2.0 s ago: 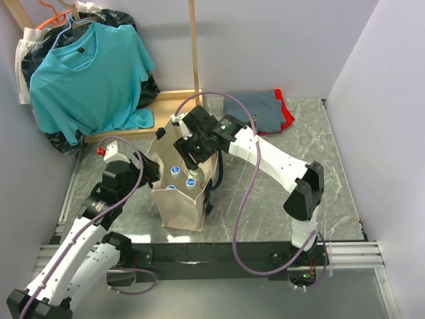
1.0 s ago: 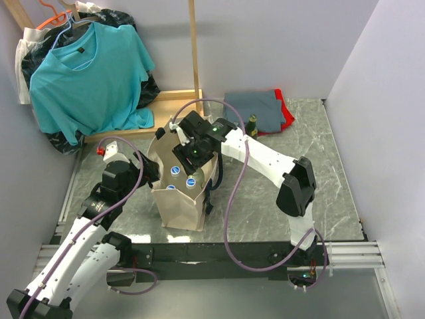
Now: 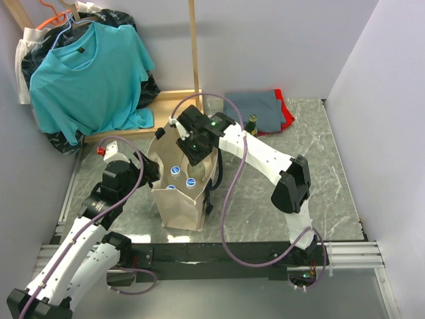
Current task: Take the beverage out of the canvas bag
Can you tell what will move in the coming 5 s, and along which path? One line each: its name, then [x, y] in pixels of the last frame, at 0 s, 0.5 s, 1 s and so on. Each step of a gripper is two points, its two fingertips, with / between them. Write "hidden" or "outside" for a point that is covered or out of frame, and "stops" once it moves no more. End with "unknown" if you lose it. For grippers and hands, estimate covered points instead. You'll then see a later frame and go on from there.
clear glass bottle: [196, 170] [195, 162] [191, 157] [192, 158] [192, 158] [191, 157] [193, 155] [195, 153] [198, 154] [202, 150] [206, 145]
robot's left gripper: [137, 174]/[157, 164] [137, 173]/[156, 164] [136, 173]/[155, 163] [130, 165]/[150, 156] [123, 155]/[144, 146] [124, 149]/[146, 139] [124, 142]/[146, 131] [129, 141]/[150, 132] [130, 140]/[152, 131] stops
robot's right gripper: [193, 164]/[198, 160] [192, 154]/[198, 150] [188, 150]/[193, 145] [188, 151]/[194, 146] [190, 151]/[195, 146] [189, 150]/[194, 145] [189, 148]/[195, 143] [192, 145]/[198, 140] [194, 147]/[200, 141] [200, 142]/[207, 136] [202, 139]/[209, 133]

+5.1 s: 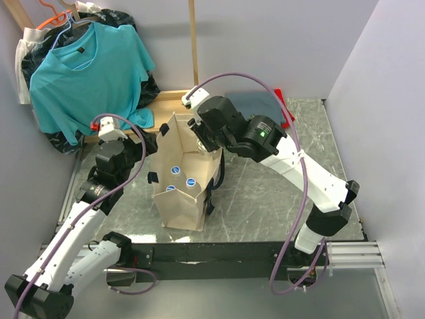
clear glass bottle: [207, 144] [214, 138] [228, 134] [238, 133] [246, 134] [253, 135] [253, 138] [250, 140] [247, 143] [245, 146] [244, 148]
robot's right gripper: [203, 137]/[210, 131] [210, 130]/[218, 124] [221, 121]/[229, 115] [236, 118]/[245, 114] [255, 117]/[264, 114] [253, 119]/[262, 117] [251, 126]/[259, 125] [250, 131]/[257, 130] [246, 130]/[253, 130] [245, 133]/[252, 133] [243, 136]/[250, 136]

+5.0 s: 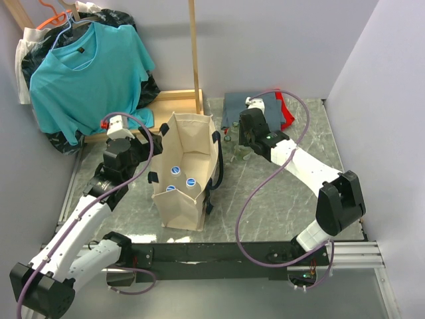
robot's right gripper: [243, 136]/[250, 136] [242, 138]/[249, 138] [242, 138]/[249, 138] [242, 137]/[249, 137] [242, 137]/[249, 137] [239, 136]/[254, 136] [238, 135]/[257, 136] [240, 124]/[262, 125] [233, 119]/[256, 117] [217, 120]/[241, 112] [184, 149]/[205, 134]

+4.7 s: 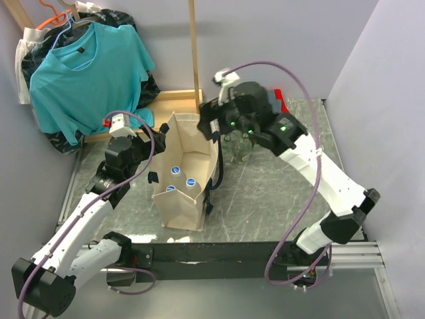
blue-capped plastic bottle: [178, 182] [178, 182] [178, 182] [178, 182] [178, 182] [178, 182] [178, 182] [179, 180] [180, 178] [185, 171] [193, 164]
robot's left gripper: [144, 142]/[164, 135] [142, 143]/[163, 136] [141, 140]/[162, 131] [140, 139]/[160, 130] [125, 141]/[144, 127] [124, 143]/[143, 130] stops
robot's right gripper: [198, 126]/[221, 114] [183, 156]/[202, 141] [171, 172]/[187, 156] [168, 178]/[183, 161] [166, 181]/[181, 165] [166, 181]/[179, 168] [170, 180]/[178, 171] [172, 174]/[177, 168] [175, 169]/[181, 163] [180, 161]/[186, 155] [187, 149]/[194, 144]

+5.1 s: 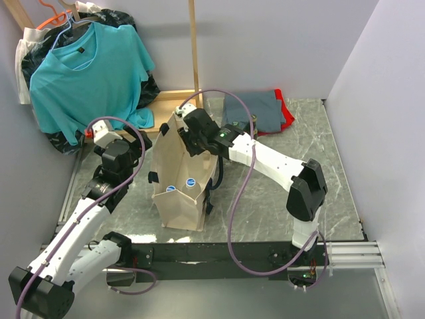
blue-capped plastic bottle: [195, 163] [197, 163] [197, 161] [197, 158] [196, 155] [196, 153] [200, 148] [206, 141] [213, 136] [223, 132] [235, 132]
robot's right gripper: [188, 148]/[195, 144] [189, 148]/[196, 144] [190, 145]/[197, 141] [191, 139]/[198, 134] [189, 139]/[197, 134] [188, 137]/[196, 132] [194, 129]/[202, 123] [202, 121]/[210, 116] [210, 115]/[219, 110] [219, 109]/[229, 104] [235, 110]/[245, 106]

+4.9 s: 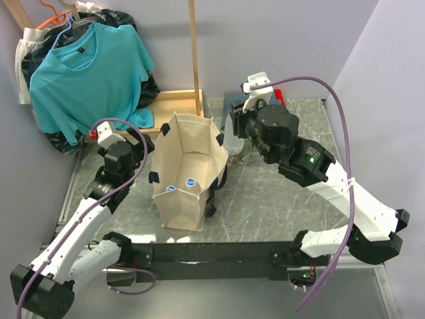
blue-capped plastic bottle: [234, 132] [243, 135] [245, 141] [242, 149] [239, 158] [235, 163] [233, 164] [232, 164] [230, 164] stops
robot's right gripper: [232, 110]/[243, 106] [246, 111]/[257, 109] [245, 125]/[255, 123] [242, 139]/[251, 137] [239, 146]/[247, 144] [235, 144]/[243, 142] [230, 146]/[239, 144] [228, 148]/[236, 146] [225, 148]/[233, 146] stops

